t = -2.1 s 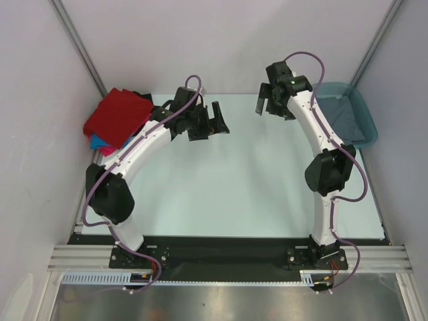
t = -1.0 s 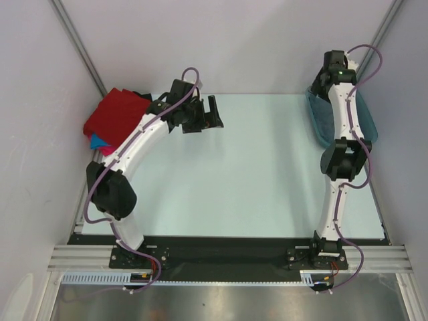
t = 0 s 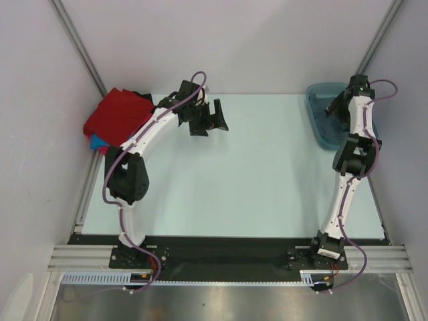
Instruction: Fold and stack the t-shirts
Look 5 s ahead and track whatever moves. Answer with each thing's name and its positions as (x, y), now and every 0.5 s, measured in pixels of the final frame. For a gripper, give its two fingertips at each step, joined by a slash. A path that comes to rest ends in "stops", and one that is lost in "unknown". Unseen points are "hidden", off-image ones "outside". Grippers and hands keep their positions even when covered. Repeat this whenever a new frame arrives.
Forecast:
grey-blue t-shirt: (338, 120) (338, 120) (337, 111) (326, 103) (281, 144) (268, 159) (270, 162) stops
teal plastic bin: (341, 116) (340, 116) (338, 116) (337, 116) (337, 116) (338, 116) (338, 116) (338, 118) (337, 120) (311, 100) (303, 105)
robot's left gripper: (208, 134)/(227, 129) (207, 137)/(226, 132) (208, 136)/(227, 131) (208, 145)/(227, 140) (195, 137)/(215, 131) (198, 134)/(218, 127) (205, 135)/(225, 129) (204, 138)/(225, 132) stops
robot's right gripper: (330, 117)/(344, 130) (329, 128)/(332, 131) (334, 108)/(334, 108) (331, 56)/(331, 56) (280, 95)/(287, 99) (291, 119)/(312, 130) (298, 127)/(319, 129) (311, 131)/(314, 131) (311, 132)/(312, 132) (283, 99)/(284, 99) (274, 116)/(275, 116)

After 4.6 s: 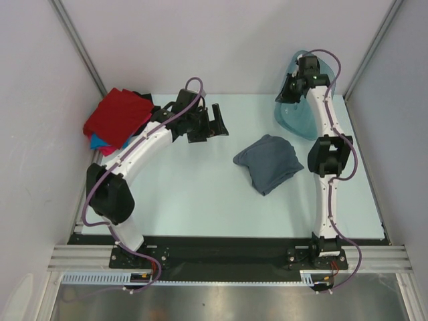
teal plastic bin: (306, 96) (303, 108) (301, 114) (301, 114) (302, 114) (307, 113) (315, 111) (321, 107) (325, 102) stops
robot's left gripper: (207, 139)/(227, 133) (209, 136)/(229, 130) (210, 137)/(231, 131) (211, 136)/(231, 131) (211, 136)/(231, 131) (210, 135)/(231, 131) (212, 133)/(233, 129) (214, 133)/(234, 129) (215, 131)/(235, 127) (215, 131)/(236, 128) (214, 144)/(235, 141)
robot's right gripper: (278, 101)/(279, 102) (275, 119)/(278, 119) (283, 121)/(296, 121) (259, 130)/(265, 131) (263, 144)/(267, 144) (278, 140)/(282, 141) (301, 141)/(306, 142) (327, 143)/(333, 144) (318, 132)/(326, 135) (315, 143)/(323, 146) (301, 136)/(311, 140)

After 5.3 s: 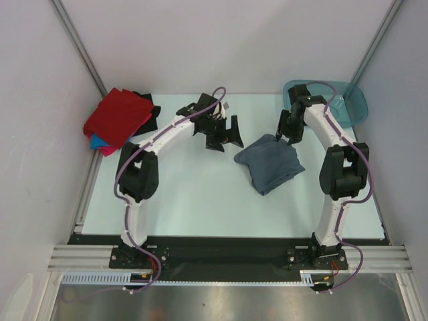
grey-blue t-shirt: (270, 162) (272, 162) (276, 165) (276, 165) (276, 165) (260, 168) (222, 191) (221, 179) (220, 159) (221, 149) (219, 167)
robot's left gripper: (225, 150)/(243, 146) (246, 161)/(262, 153) (252, 170)/(270, 164) (248, 169)/(267, 164) (263, 165)/(263, 165) (258, 159)/(258, 159) (234, 161)/(234, 161) (221, 143)/(221, 143) (221, 113)/(221, 113) (226, 105)/(226, 105) (233, 113)/(233, 113)
robot's right gripper: (278, 140)/(288, 144) (269, 149)/(279, 151) (275, 147)/(286, 150) (278, 150)/(288, 153) (281, 147)/(292, 149) (282, 158)/(292, 161) (276, 167)/(286, 169) (265, 171)/(275, 172) (255, 180)/(264, 182) (251, 181)/(260, 182) (267, 173)/(277, 175)

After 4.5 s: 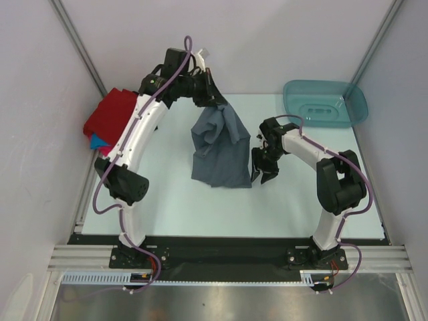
grey-blue t-shirt: (221, 148) (219, 169) (217, 189) (215, 210) (224, 207) (224, 207) (224, 207) (224, 207) (224, 206) (228, 201) (244, 179)
robot's left gripper: (227, 103)/(227, 103) (232, 114)/(232, 114) (208, 142)/(208, 142) (239, 162)/(241, 159) (252, 161)/(269, 156) (195, 150)/(218, 146) (180, 162)/(203, 156) (180, 159)/(202, 152) (180, 156)/(202, 149) (182, 155)/(204, 148) (187, 154)/(208, 148)
robot's right gripper: (252, 181)/(261, 182) (271, 172)/(280, 174) (309, 160)/(318, 164) (304, 168)/(314, 171) (284, 155)/(294, 158) (255, 163)/(264, 164) (243, 182)/(253, 178) (244, 183)/(252, 178) (238, 184)/(244, 181) (246, 161)/(246, 161) (281, 143)/(282, 143)

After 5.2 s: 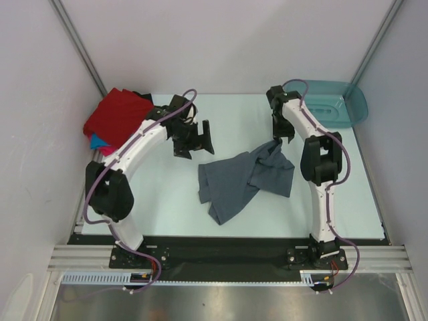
grey-blue t-shirt: (244, 179) (244, 179) (244, 179) (244, 179) (244, 179) (245, 178) (247, 177) (250, 176) (256, 180) stops
robot's left gripper: (192, 157)/(213, 152) (203, 168)/(221, 162) (209, 166)/(223, 161) (219, 168)/(219, 168) (217, 169)/(220, 167) (215, 170)/(222, 167) (215, 169)/(219, 167) (208, 168)/(212, 168) (206, 168)/(210, 167) (213, 168)/(217, 167) (215, 174)/(221, 173)
robot's right gripper: (282, 142)/(289, 142) (268, 135)/(277, 135) (264, 155)/(272, 155) (262, 156)/(270, 156) (266, 154)/(273, 154) (269, 157)/(276, 158) (275, 154)/(275, 154) (304, 134)/(304, 134) (324, 142)/(339, 144) (287, 162)/(301, 165) (271, 153)/(284, 157)

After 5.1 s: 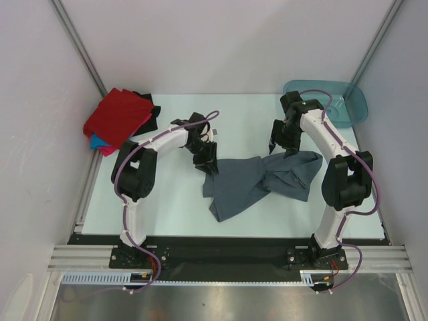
grey-blue t-shirt: (257, 181) (257, 181) (257, 181) (257, 181) (255, 176) (233, 177) (222, 180) (222, 184) (222, 184) (222, 182) (221, 170)
robot's left gripper: (212, 174)/(218, 173) (203, 165)/(210, 165) (206, 166)/(212, 166) (212, 168)/(212, 168) (212, 147)/(212, 147) (213, 117)/(213, 117) (208, 126)/(208, 126) (207, 130)/(207, 130) (207, 130)/(207, 130) (207, 130)/(207, 130) (197, 126)/(197, 126)
robot's right gripper: (271, 153)/(284, 157) (270, 153)/(283, 157) (270, 154)/(283, 158) (270, 155)/(283, 159) (273, 161)/(286, 164) (284, 159)/(298, 163) (273, 155)/(284, 160) (248, 149)/(258, 153) (251, 159)/(263, 158) (262, 158)/(262, 158) (279, 143)/(279, 143)

